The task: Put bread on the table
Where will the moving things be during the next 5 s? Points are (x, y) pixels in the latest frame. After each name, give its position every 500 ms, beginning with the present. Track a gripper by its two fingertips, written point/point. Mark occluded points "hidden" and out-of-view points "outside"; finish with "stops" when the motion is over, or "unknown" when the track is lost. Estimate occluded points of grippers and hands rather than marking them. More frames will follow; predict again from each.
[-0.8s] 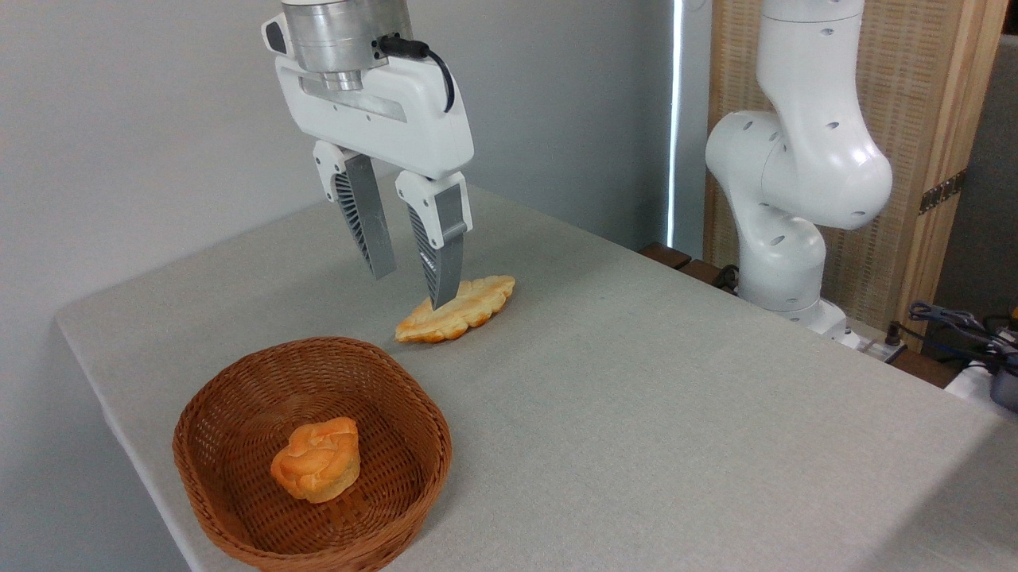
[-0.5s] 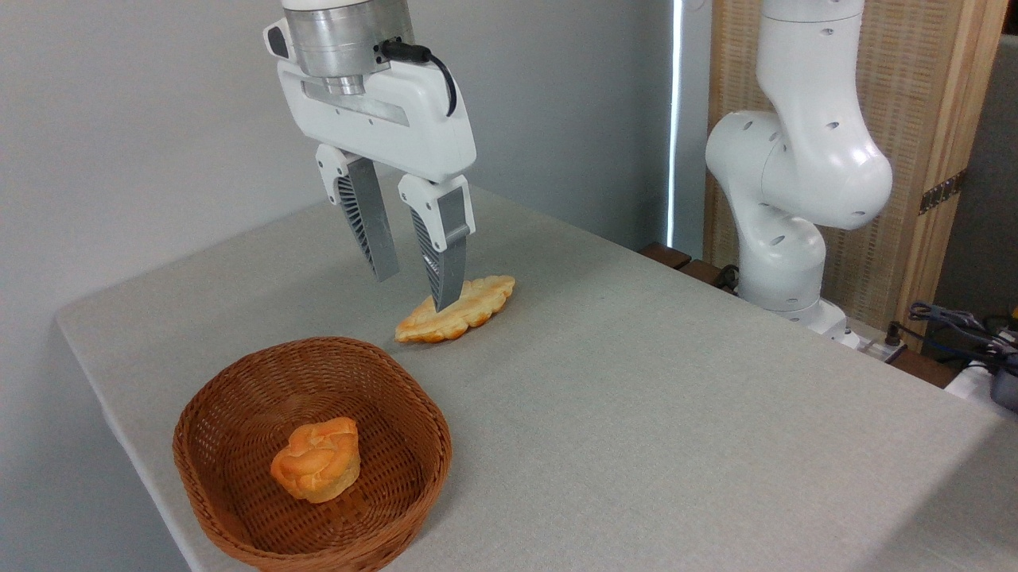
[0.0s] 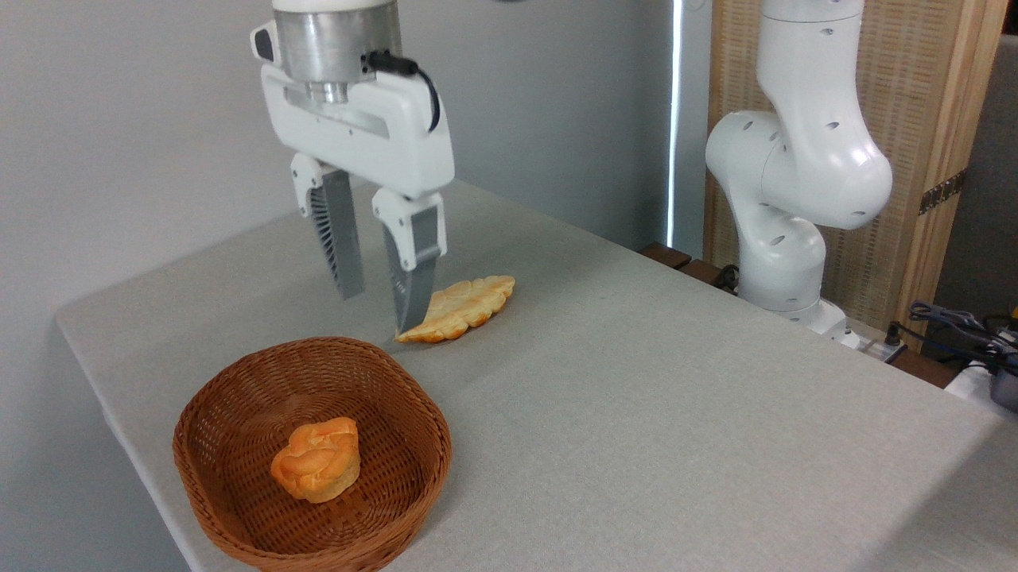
round orange bread roll: (318, 459) (312, 452) (305, 445) (304, 444) (301, 445) (298, 440) (342, 371) (456, 328) (527, 358) (535, 377) (533, 374)
robot gripper: (352, 296)/(409, 329) (326, 354)/(381, 390) (300, 413)/(352, 452) (297, 429)/(341, 461) (296, 430)/(332, 457) (298, 424)/(321, 443) (350, 356)/(364, 367) (462, 319)/(471, 328) (508, 318)/(527, 341) (471, 304)/(503, 336) (415, 285)/(456, 319)

